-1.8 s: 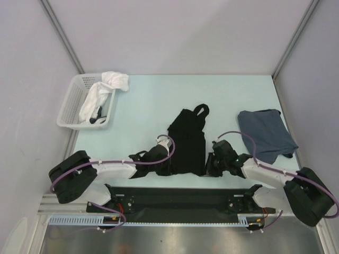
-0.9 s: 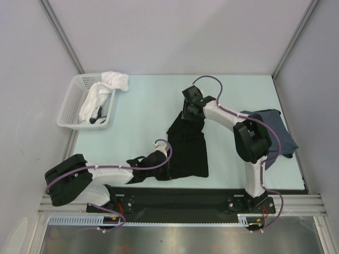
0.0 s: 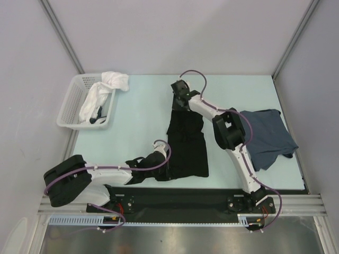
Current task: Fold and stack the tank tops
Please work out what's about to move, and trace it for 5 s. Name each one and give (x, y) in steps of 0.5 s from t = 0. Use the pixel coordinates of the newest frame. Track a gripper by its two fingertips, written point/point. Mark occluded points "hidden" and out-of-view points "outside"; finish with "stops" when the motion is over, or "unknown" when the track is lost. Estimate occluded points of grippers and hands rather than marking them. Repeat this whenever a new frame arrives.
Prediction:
black tank top: (186, 142) (185, 141) (185, 141) (185, 142) (184, 143) (184, 145) (182, 145) (183, 138) (183, 133) (184, 131) (183, 125)
robot's left gripper: (175, 177)/(175, 177) (174, 178)/(174, 178) (174, 178)/(174, 178) (170, 179)/(170, 179) (170, 180)/(170, 180) (166, 181)/(166, 181) (164, 179)/(164, 179) (165, 157)/(165, 157) (164, 139)/(164, 139) (166, 128)/(166, 128) (166, 114)/(166, 114)
robot's right gripper: (176, 109)/(177, 109) (169, 97)/(178, 99) (194, 116)/(201, 117) (207, 165)/(214, 166) (203, 176)/(209, 178) (205, 177)/(205, 177) (205, 169)/(205, 169) (204, 149)/(204, 149) (201, 132)/(201, 132) (201, 119)/(201, 119) (200, 108)/(200, 108)

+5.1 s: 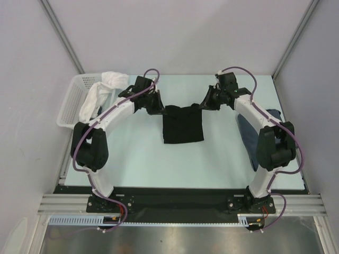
black tank top: (183, 124) (183, 119) (183, 119) (183, 119) (183, 119) (183, 119) (183, 119) (184, 120) (185, 122) (219, 125) (244, 122)
robot's left gripper: (166, 113)/(166, 113) (167, 107)/(167, 107) (151, 109)/(165, 104) (158, 117)/(171, 113) (164, 117)/(173, 114) (164, 116)/(173, 114) (165, 117)/(172, 114) (168, 118)/(171, 117) (175, 119)/(175, 119) (209, 126)/(209, 126) (240, 118)/(240, 118)
robot's right gripper: (200, 108)/(200, 108) (197, 100)/(198, 101) (197, 103)/(207, 109) (193, 105)/(202, 108) (190, 108)/(199, 110) (192, 108)/(203, 110) (196, 108)/(206, 110) (193, 112)/(197, 112) (197, 116)/(197, 116) (221, 110)/(221, 110) (254, 110)/(254, 110)

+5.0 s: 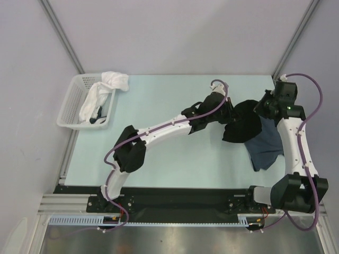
black tank top: (244, 122) (259, 127) (259, 133) (261, 133) (265, 130) (263, 134) stops
robot's left gripper: (241, 118)/(241, 118) (254, 126)/(254, 126) (251, 136)/(251, 136) (257, 131)/(257, 131) (263, 126)/(263, 126) (250, 133)/(250, 133) (237, 129)/(248, 126) (242, 119)/(252, 117) (239, 117)/(249, 116) (249, 116)/(252, 116) (254, 120)/(256, 120)
robot's right gripper: (254, 110)/(254, 110) (266, 114)/(266, 114) (266, 125)/(266, 125) (272, 119)/(272, 119) (279, 118)/(279, 118) (274, 122)/(274, 122) (274, 122)/(274, 122) (275, 122)/(277, 124) (278, 120)/(286, 128) (279, 117)/(279, 117) (271, 131)/(271, 131)

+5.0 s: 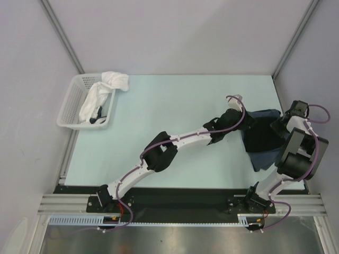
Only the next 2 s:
robot's left gripper: (254, 120)/(255, 120) (242, 121)/(243, 121) (218, 105)/(223, 105) (152, 123)/(170, 123) (136, 143)/(153, 144)
robot's right gripper: (271, 131)/(271, 131) (280, 124)/(280, 124) (282, 101)/(291, 111) (226, 119)/(240, 125) (216, 139)/(228, 143)

